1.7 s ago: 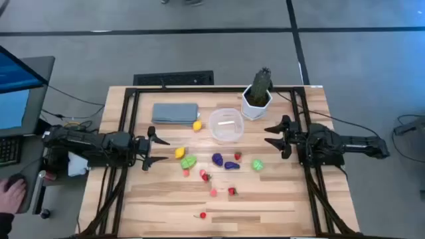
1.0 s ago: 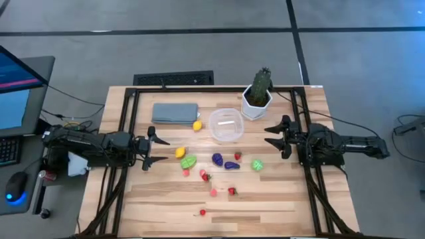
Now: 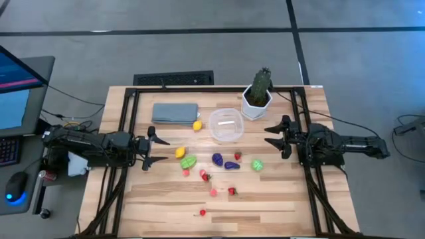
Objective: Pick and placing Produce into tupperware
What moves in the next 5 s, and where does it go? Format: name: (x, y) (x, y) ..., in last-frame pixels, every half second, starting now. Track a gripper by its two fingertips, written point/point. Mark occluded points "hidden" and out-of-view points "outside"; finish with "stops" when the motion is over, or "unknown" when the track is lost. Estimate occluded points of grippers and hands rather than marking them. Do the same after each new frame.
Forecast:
robot's left gripper: (170, 145)/(169, 158) (170, 145)/(169, 158) (170, 144)/(169, 156) (170, 138)/(170, 150) (170, 140)/(170, 149) (168, 134)/(170, 139) (164, 124)/(167, 129) (169, 139)/(165, 144) (170, 143)/(168, 149) stops
robot's right gripper: (265, 139)/(265, 129) (265, 139)/(265, 129) (265, 139)/(265, 129) (265, 135)/(265, 127) (268, 129)/(266, 126) (267, 127)/(267, 122) (267, 128)/(266, 126) (274, 132)/(269, 127) (262, 153)/(264, 143) (268, 159)/(270, 149) (263, 168)/(266, 157)

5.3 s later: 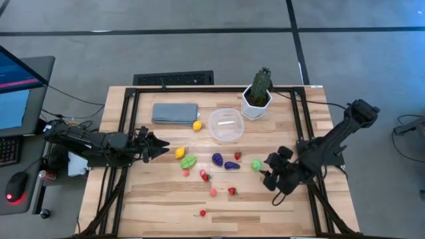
robot's right gripper: (260, 171)/(265, 162) (258, 170)/(264, 161) (254, 171)/(260, 162) (252, 171)/(259, 160) (249, 169)/(256, 156) (249, 171)/(256, 158) stops

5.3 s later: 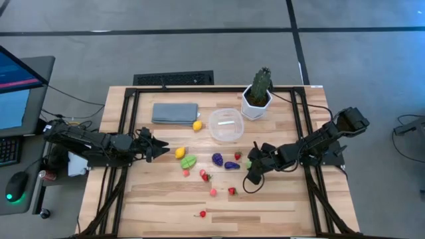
round green toy vegetable: (252, 165) (251, 165) (251, 165) (250, 161) (244, 147) (235, 135) (229, 130) (228, 128) (226, 130) (222, 132) (220, 133)
robot's right gripper: (248, 169)/(253, 160) (248, 169)/(253, 160) (247, 169)/(252, 161) (245, 167)/(250, 159) (238, 151)/(243, 143) (229, 136)/(235, 129) (221, 131)/(228, 125) (223, 128)/(230, 122) (224, 127)/(232, 121) (224, 128)/(232, 121) (222, 133)/(229, 125)

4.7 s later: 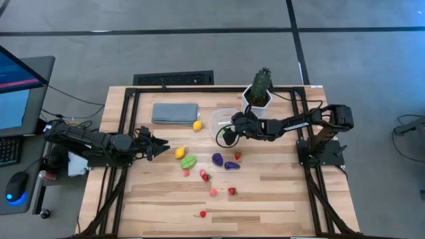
robot's right gripper: (224, 129)/(232, 122) (227, 140)/(233, 130) (238, 152)/(245, 142) (238, 154)/(247, 147) (238, 154)/(247, 148) (238, 152)/(248, 148) (234, 158)/(244, 154) (231, 158)/(241, 154) (231, 157)/(240, 153) stops

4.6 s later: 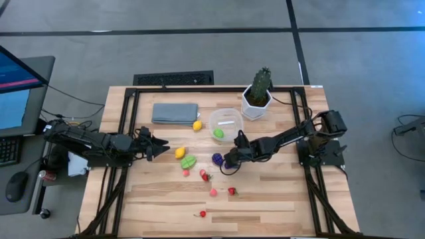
robot's right gripper: (233, 155)/(239, 152) (233, 155)/(239, 152) (232, 155)/(239, 152) (232, 155)/(238, 152) (232, 155)/(237, 153) (229, 154)/(234, 151) (228, 136)/(233, 133) (231, 123)/(237, 120) (231, 123)/(237, 120) (230, 126)/(235, 123) (229, 129)/(234, 126)

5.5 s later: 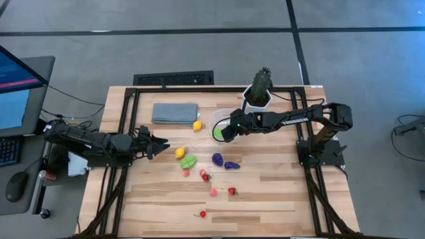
robot's left gripper: (169, 141)/(170, 145) (168, 140)/(170, 145) (169, 141)/(170, 147) (169, 142)/(172, 148) (175, 142)/(180, 151) (182, 142)/(186, 153) (175, 143)/(180, 152) (179, 148)/(183, 158) stops
robot's right gripper: (226, 130)/(232, 127) (225, 131)/(232, 126) (226, 142)/(230, 134) (243, 153)/(248, 144) (255, 159)/(261, 152) (261, 161)/(267, 154) stops

